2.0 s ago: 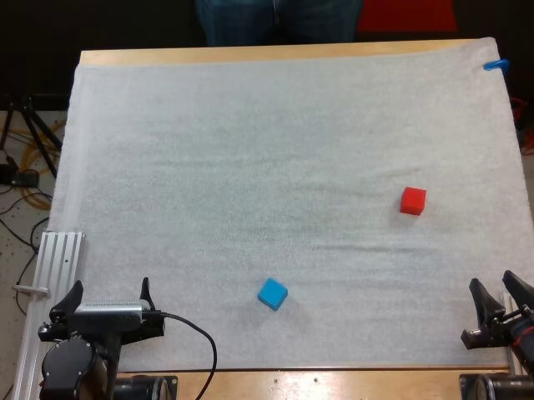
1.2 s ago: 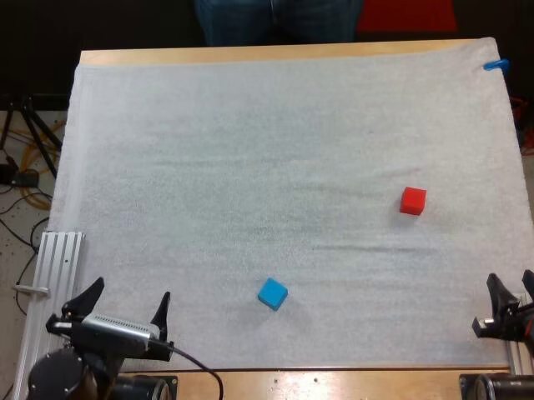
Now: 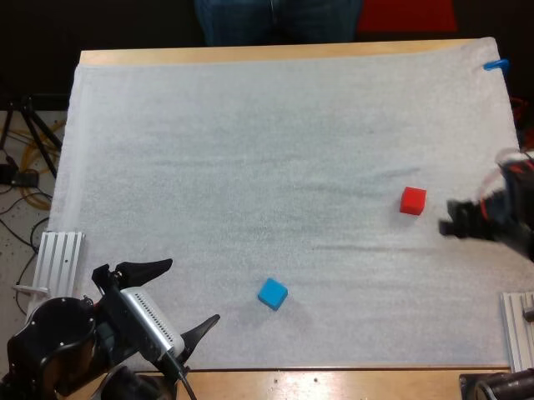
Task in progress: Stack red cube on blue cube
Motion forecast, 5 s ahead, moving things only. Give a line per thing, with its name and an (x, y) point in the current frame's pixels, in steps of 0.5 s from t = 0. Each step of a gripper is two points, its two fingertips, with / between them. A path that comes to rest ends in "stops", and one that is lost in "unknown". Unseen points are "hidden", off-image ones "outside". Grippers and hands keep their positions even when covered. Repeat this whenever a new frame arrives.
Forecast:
red cube: (413, 201) (413, 201) (413, 201) (413, 202) hidden (392, 194) (325, 241) (291, 274) (271, 293) hidden hidden
robot's left gripper: (184, 313)/(192, 269) (184, 313)/(192, 269) (184, 313)/(192, 269) (184, 313)/(192, 269) (183, 316)/(192, 272) (176, 338)/(188, 289) (170, 335)/(182, 285) stops
robot's right gripper: (483, 218)/(471, 181) (439, 197)/(432, 160) (419, 210)/(413, 173) (413, 212)/(409, 192) (428, 187)/(422, 165) (403, 196)/(390, 174) (331, 255)/(311, 241) (296, 272)/(273, 263) (285, 292)/(262, 287) stops

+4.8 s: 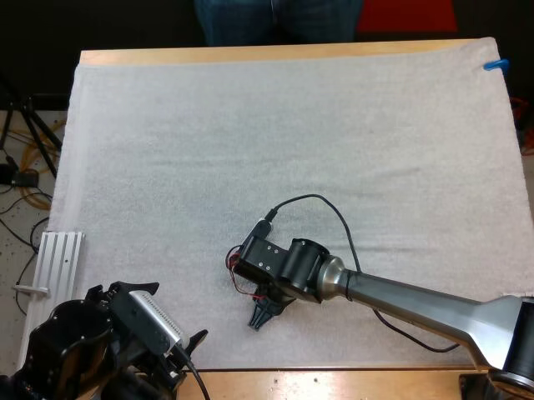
robot's left gripper: (170, 336)/(183, 286) (170, 336)/(183, 286) (171, 335)/(183, 286) (183, 297)/(188, 250) (182, 201)/(172, 151) (119, 186)/(92, 138) (133, 205)/(107, 159) (128, 288)/(105, 257) (137, 350)/(118, 321) (128, 327)/(110, 296) (141, 298)/(123, 265)
robot's right gripper: (283, 290)/(261, 283) (285, 291)/(258, 282) (282, 278)/(254, 268) (310, 231)/(284, 215) (400, 149)/(386, 122) (511, 124)/(506, 92) outside outside (528, 297)/(532, 279) (517, 285)/(519, 268) (504, 283)/(505, 264)

